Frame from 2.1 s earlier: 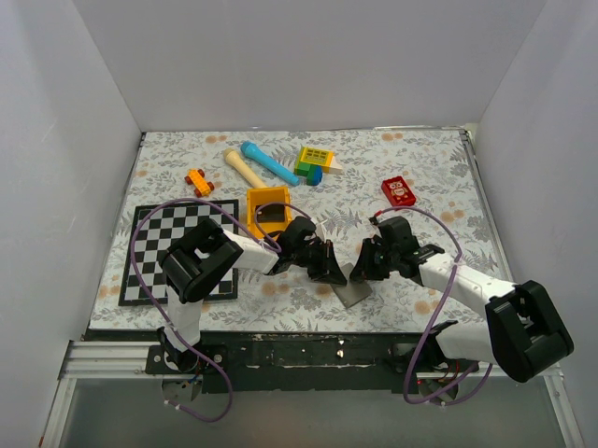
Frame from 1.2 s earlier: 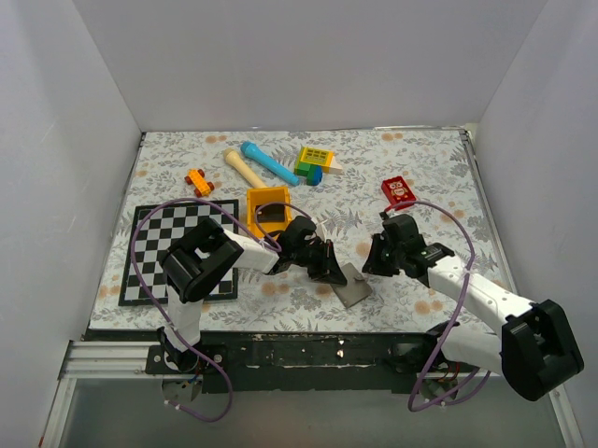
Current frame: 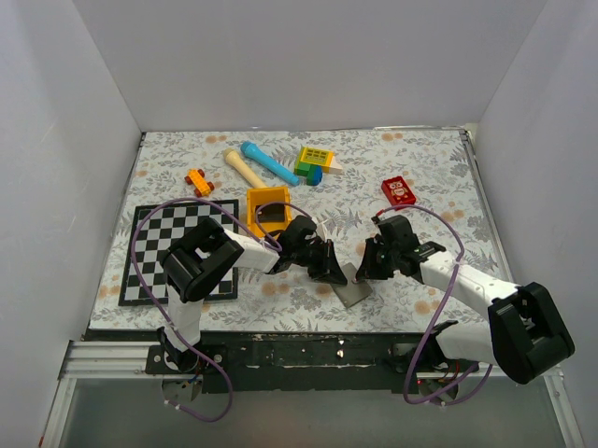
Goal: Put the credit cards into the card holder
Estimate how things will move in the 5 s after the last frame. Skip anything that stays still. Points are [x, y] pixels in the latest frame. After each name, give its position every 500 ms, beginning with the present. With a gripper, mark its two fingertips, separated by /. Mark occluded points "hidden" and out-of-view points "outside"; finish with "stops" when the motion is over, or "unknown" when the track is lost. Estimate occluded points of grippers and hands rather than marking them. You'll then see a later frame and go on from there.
robot's right gripper: [357, 275]/[358, 275] [357, 275]/[357, 275] [356, 275]/[356, 275] [355, 276]/[356, 276] [354, 276]/[355, 277] [353, 276]/[354, 276] [352, 277]/[353, 277] [352, 277]/[352, 277] [353, 283]/[354, 283] [353, 287]/[354, 288] [354, 291]/[355, 291]

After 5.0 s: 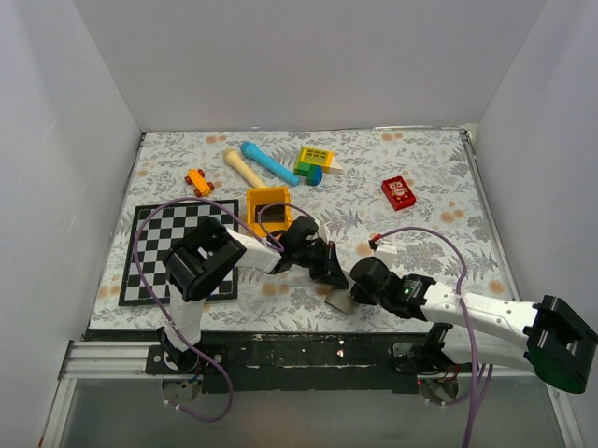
robot's right gripper: [354, 291]/[355, 291] [356, 300]/[357, 300] [369, 297]/[373, 298] [359, 296]/[363, 296] [354, 293]/[356, 293] [351, 291]/[353, 291] [352, 291]/[353, 291] [351, 289]/[353, 289] stops

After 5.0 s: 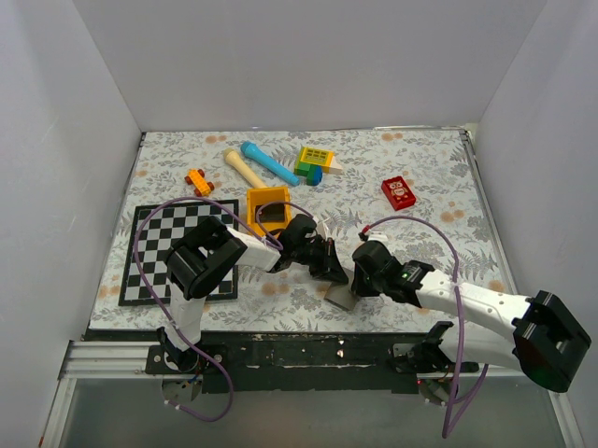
grey card holder: [343, 290] [343, 290] [343, 290] [343, 290] [343, 290] [343, 290] [341, 289] [339, 287] [337, 285] [334, 277] [334, 277]
robot's left gripper: [346, 279]/[347, 279] [346, 279]/[347, 279] [346, 279]/[347, 279] [346, 279]/[347, 279] [346, 279]/[347, 279] [345, 279]/[346, 279] [345, 279]/[346, 278] [345, 278]/[346, 278] [343, 274]/[344, 274] [325, 243]/[337, 243] [256, 224]/[288, 218]
robot's right gripper: [353, 286]/[355, 286] [351, 286]/[353, 285] [350, 286]/[352, 286] [350, 287]/[352, 287] [350, 287]/[351, 287] [350, 289]/[351, 289] [348, 290]/[349, 290] [346, 291]/[347, 291] [359, 289]/[365, 289] [356, 274]/[377, 273] [358, 263]/[388, 264]

